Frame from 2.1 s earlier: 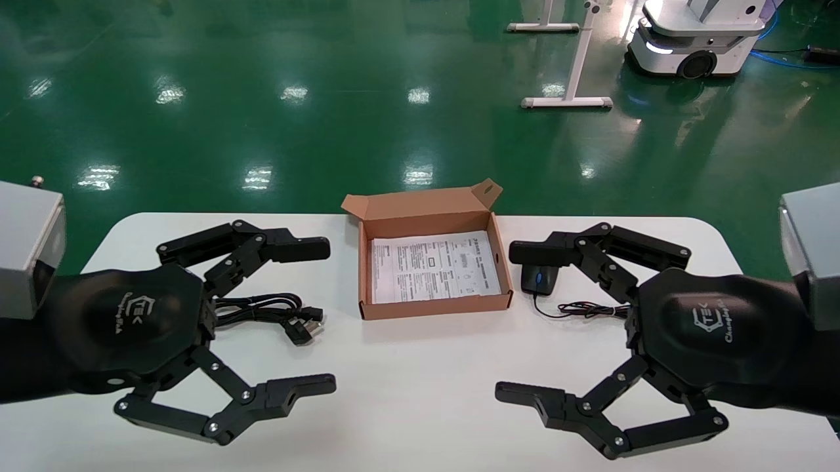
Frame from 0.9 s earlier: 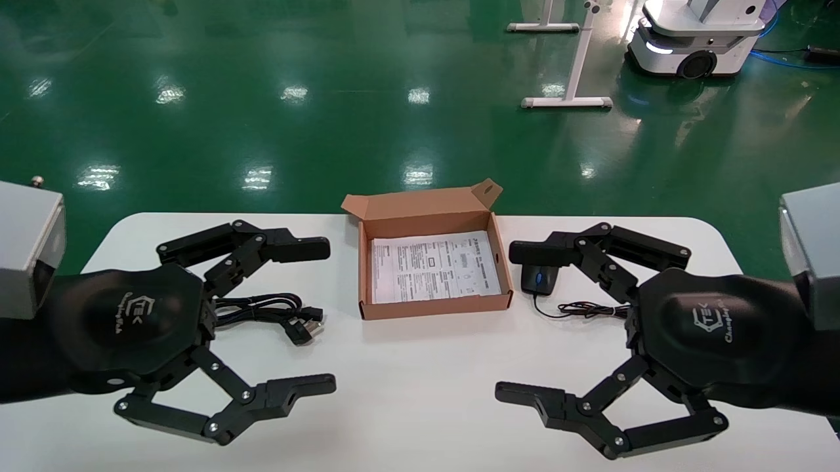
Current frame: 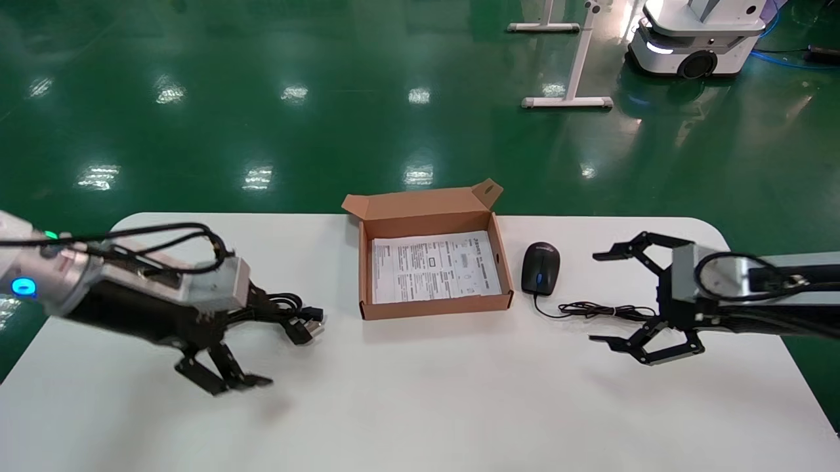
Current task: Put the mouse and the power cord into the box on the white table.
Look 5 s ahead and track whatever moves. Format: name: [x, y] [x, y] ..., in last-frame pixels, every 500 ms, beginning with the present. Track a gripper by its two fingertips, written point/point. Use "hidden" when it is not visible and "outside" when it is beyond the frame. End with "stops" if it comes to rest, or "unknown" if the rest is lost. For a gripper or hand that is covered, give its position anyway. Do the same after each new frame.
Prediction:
black wired mouse: [541, 269] [541, 269] [541, 269] [541, 269] [541, 269] [541, 269] [543, 267] [546, 241] [511, 212] [444, 227] [425, 245]
black bundled power cord: [266, 315] [266, 315] [266, 315] [266, 315] [266, 315] [265, 318] [267, 313] [298, 226] [336, 91] [333, 55] [331, 81]
robot's left gripper: [270, 377]/[280, 318] [254, 343]/[260, 291] [253, 338]/[255, 290] [253, 336]/[254, 289] [256, 332]/[257, 295] [259, 323]/[260, 306] [265, 314]/[264, 309] [306, 223]/[304, 219] [328, 73]/[325, 69] [328, 56]/[325, 52] [324, 73]/[321, 69]
robot's right gripper: [600, 330]/[602, 267] [623, 334]/[616, 278] [624, 330]/[619, 278] [620, 327]/[616, 276] [617, 323]/[614, 281] [613, 313]/[611, 292] [615, 297]/[615, 292] [616, 203]/[616, 200] [562, 116]/[563, 113] [493, 164]/[493, 161] [452, 204]/[451, 201]

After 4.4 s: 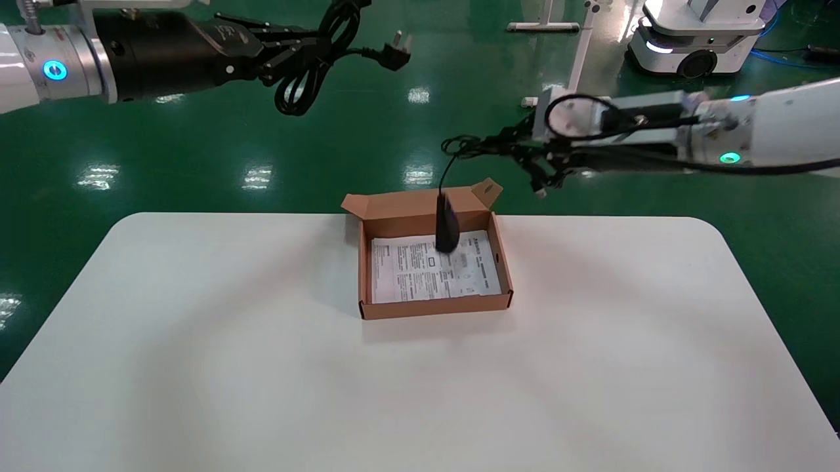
black wired mouse: [448, 223] [429, 241] [411, 260] [408, 270] stops
black bundled power cord: [333, 50] [332, 76] [330, 102] [376, 188] [434, 248] [437, 272] stops
robot's left gripper: [327, 53]/[324, 49] [325, 68]/[322, 64] [326, 96]/[323, 93] [373, 175]/[371, 171] [434, 237]/[433, 233] [439, 247]/[437, 241] [425, 226]/[415, 208] [394, 219]/[375, 182] [358, 245]/[338, 185] [323, 337]/[317, 241] [309, 389]/[312, 275]
robot's right gripper: [504, 154]/[504, 150] [457, 195]/[457, 192] [445, 225]/[444, 221] [505, 204]/[504, 190] [626, 197]/[630, 159] [635, 203]/[643, 149] [597, 209]/[613, 151] [561, 223]/[582, 162] [535, 260]/[556, 189] [523, 348]/[533, 249] [523, 392]/[527, 277]

